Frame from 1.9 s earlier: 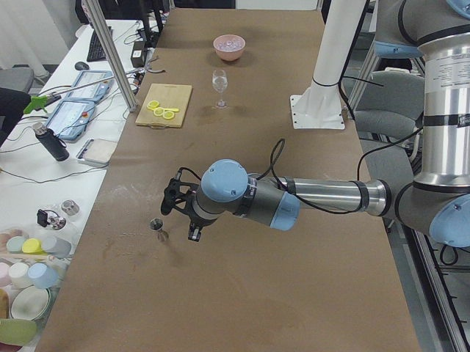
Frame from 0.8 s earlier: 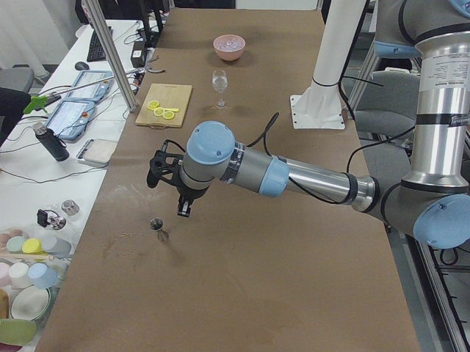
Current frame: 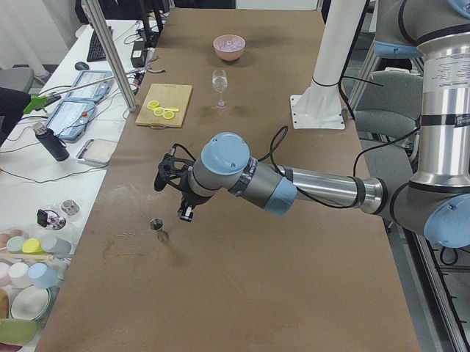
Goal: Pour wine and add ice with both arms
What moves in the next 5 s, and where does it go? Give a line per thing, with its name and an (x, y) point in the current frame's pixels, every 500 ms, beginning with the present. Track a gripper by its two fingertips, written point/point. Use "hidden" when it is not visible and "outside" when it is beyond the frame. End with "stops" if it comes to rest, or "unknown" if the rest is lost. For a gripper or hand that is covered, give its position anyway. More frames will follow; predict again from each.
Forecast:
robot's left gripper: (181, 213)/(184, 201) (167, 221)/(171, 210) (162, 227)/(166, 217) (159, 223)/(163, 213) (159, 228)/(165, 216) (157, 235)/(163, 223) (162, 233)/(167, 221) (162, 236)/(167, 225) (160, 234)/(166, 223) (161, 238)/(166, 226) (157, 238)/(163, 226)
robot's right gripper: (224, 3)/outside (224, 12)/(228, 6) (224, 19)/(229, 14) (228, 29)/(233, 23) (230, 35)/(234, 28) (232, 42)/(233, 35) (236, 44)/(236, 38) (238, 46)/(238, 41) (239, 48)/(239, 44) stops

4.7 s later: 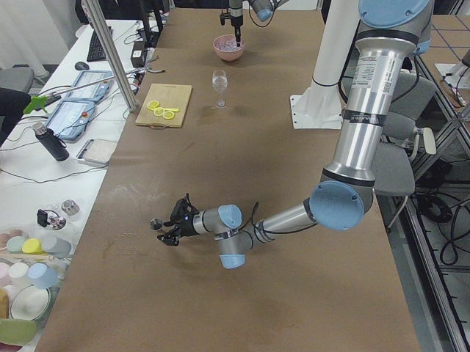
steel jigger: (159, 230) (159, 230) (159, 230) (159, 230) (159, 230) (160, 230) (160, 230) (159, 229) (157, 222) (152, 197) (147, 173)
clear ice cube: (238, 46) (238, 46) (238, 46) (237, 46) (232, 39) (225, 34) (218, 32) (215, 32) (214, 32) stops
robot's left gripper: (159, 238)/(165, 226) (156, 238)/(162, 226) (154, 236)/(160, 225) (155, 239)/(160, 228) (154, 237)/(158, 227) (154, 236)/(158, 228) (155, 236)/(158, 229) (155, 235)/(158, 230) (155, 231)/(157, 227) (150, 211)/(152, 207) (143, 185)/(146, 182)
robot's right gripper: (239, 49)/(239, 44) (239, 49)/(239, 46) (239, 49)/(238, 47) (238, 49)/(238, 47) (232, 41)/(233, 39) (224, 34)/(224, 33) (217, 34)/(218, 32) (215, 35)/(216, 33) stops

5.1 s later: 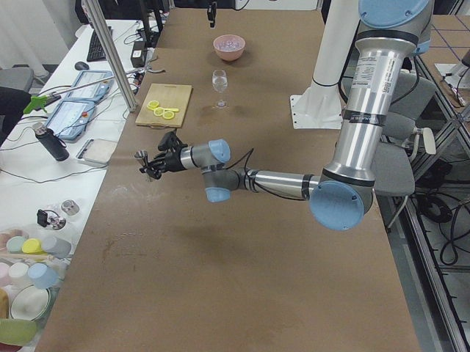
steel jigger: (145, 166) (159, 112) (176, 84) (197, 72) (203, 65) (203, 61) (204, 58) (206, 60) (209, 63) (211, 66) (211, 68)
clear ice cube: (212, 28) (210, 24) (209, 20) (208, 16) stops
robot's left gripper: (141, 171)/(143, 167) (147, 110)/(149, 108) (178, 82)/(180, 82) (198, 74)/(199, 74) (199, 70)/(200, 71) (198, 65)/(200, 66) (199, 61)/(200, 63) (206, 63)/(207, 65) (208, 68)/(209, 70) stops
robot's right gripper: (213, 30)/(214, 29) (211, 26)/(211, 25) (209, 23)/(209, 21) (209, 19)/(208, 17) stops

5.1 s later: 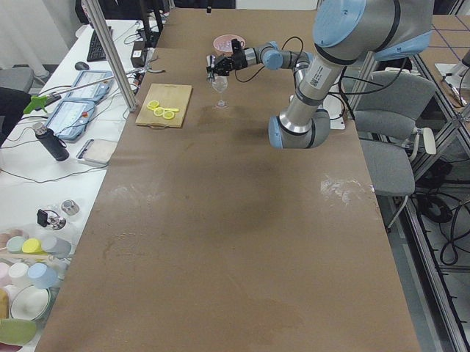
steel jigger: (211, 69) (211, 60) (190, 69) (172, 108) (155, 155) (137, 202) (145, 210) (153, 217) (161, 224) (166, 227) (171, 229)
clear ice cube: (209, 13) (209, 13) (211, 18) (210, 31) (209, 45) (208, 59) (211, 63) (214, 68) (216, 72) stops
robot's left gripper: (206, 71)/(207, 74) (207, 65)/(208, 67) (191, 69)/(192, 70) (148, 118)/(150, 117) (128, 175)/(131, 172) (135, 208)/(137, 204) (140, 227)/(142, 223) (146, 229)/(148, 224) (159, 229)/(160, 225) (166, 233)/(167, 228) (170, 235)/(171, 231)
robot's right gripper: (209, 16)/(209, 14) (209, 16)/(209, 15) (211, 20)/(211, 18) (214, 33)/(215, 31) (207, 48)/(208, 46) (208, 62)/(208, 60) (215, 70)/(215, 68) (215, 74)/(216, 72) stops

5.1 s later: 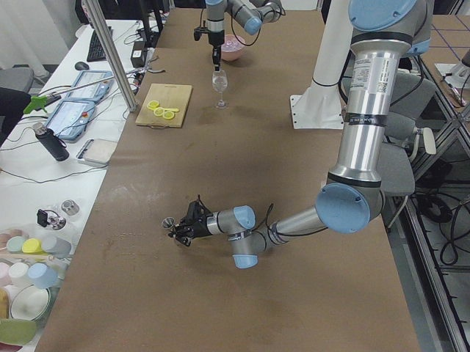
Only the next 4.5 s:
clear ice cube: (217, 72) (219, 80) (220, 86) stops
robot's left gripper: (170, 236)/(171, 231) (171, 237)/(173, 231) (174, 241)/(179, 227) (184, 239)/(192, 219) (184, 255)/(192, 233) (164, 239)/(173, 213) (158, 223)/(166, 197) (167, 218)/(173, 192) (165, 210)/(170, 184) (163, 209)/(168, 183)
robot's right gripper: (217, 74)/(218, 71) (216, 72)/(218, 69) (209, 58)/(210, 54) (208, 42)/(209, 38) (220, 34)/(220, 30) (225, 33)/(225, 29) (225, 33)/(225, 29) (225, 33)/(224, 26) (223, 19)/(223, 13) (222, 2)/outside

